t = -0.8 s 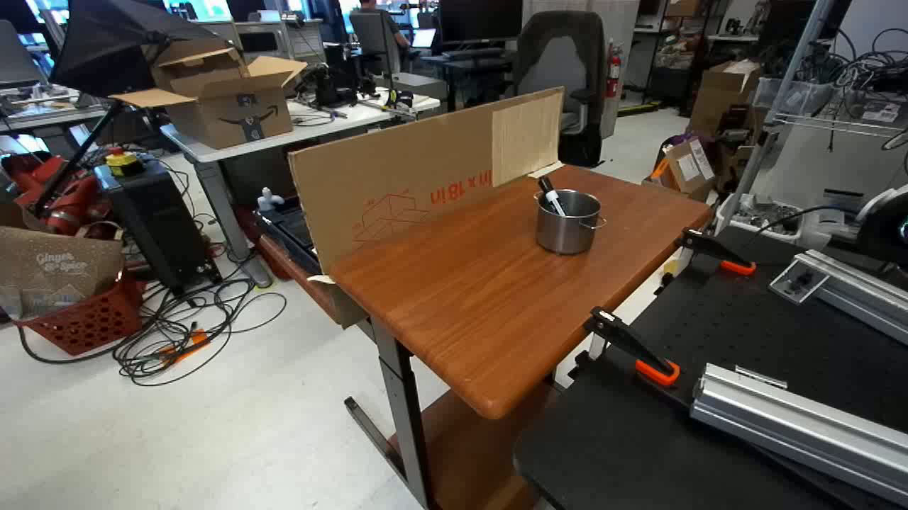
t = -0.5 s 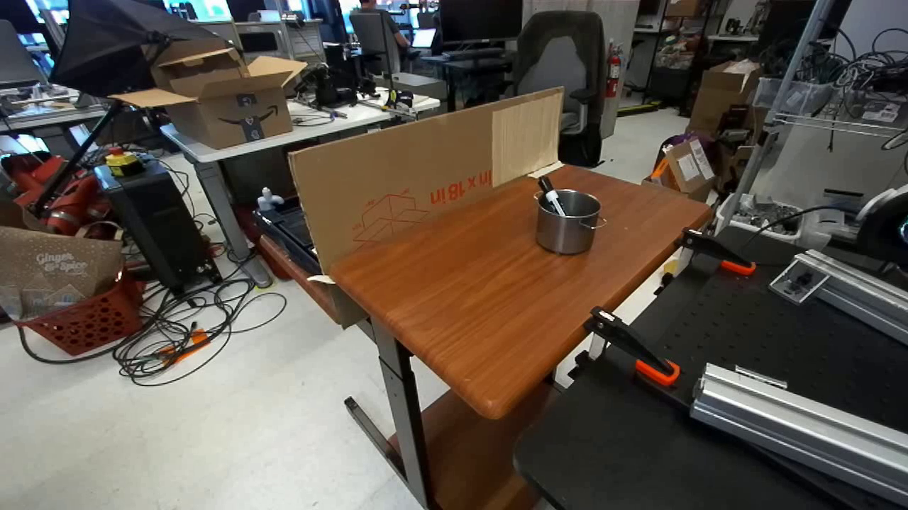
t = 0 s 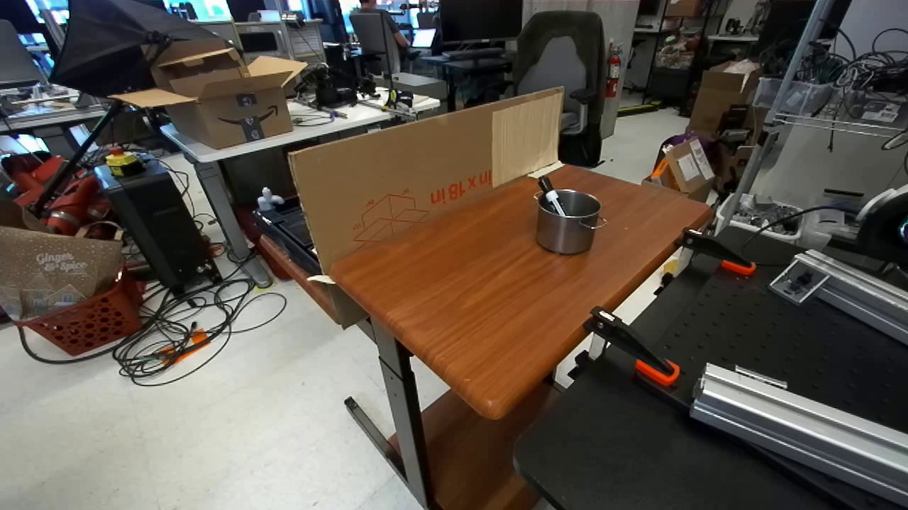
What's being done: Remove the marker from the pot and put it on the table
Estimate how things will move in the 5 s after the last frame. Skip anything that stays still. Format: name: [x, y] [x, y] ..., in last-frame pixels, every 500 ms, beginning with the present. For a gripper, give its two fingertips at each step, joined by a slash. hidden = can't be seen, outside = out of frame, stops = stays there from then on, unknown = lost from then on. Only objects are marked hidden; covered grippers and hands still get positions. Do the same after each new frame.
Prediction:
white marker with black cap: [559, 210] [559, 210] [559, 210] [559, 210] [559, 210] [559, 210] [559, 210] [559, 210] [559, 210] [559, 208] [553, 180]
gripper: outside outside outside [639, 39]/[605, 26] [599, 94]/[561, 93] [595, 136]/[558, 147] [583, 154]/[547, 168] [566, 167]/[530, 183] [552, 180]/[535, 188] [545, 184]/[538, 188] [542, 172]/[535, 175]

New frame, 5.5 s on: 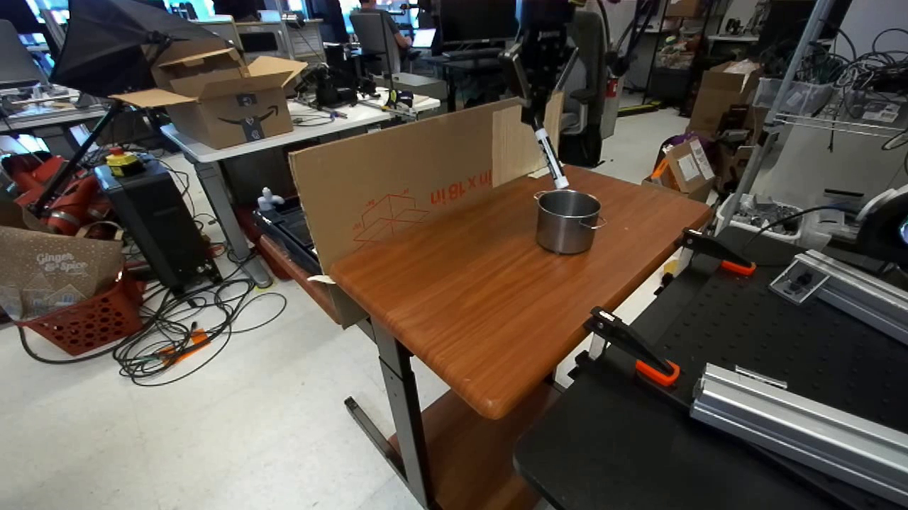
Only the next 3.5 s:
white marker with black cap: [548, 150] [526, 149] [511, 173] [503, 221] [492, 243] [482, 251] [477, 255] [475, 256]
gripper: [537, 120]/[529, 122] [517, 89]/[509, 91] [493, 140]/[484, 143] [487, 189]/[479, 193] [475, 213]/[467, 218] [460, 231]/[453, 236] [453, 243]/[444, 247] [459, 235]/[429, 251]

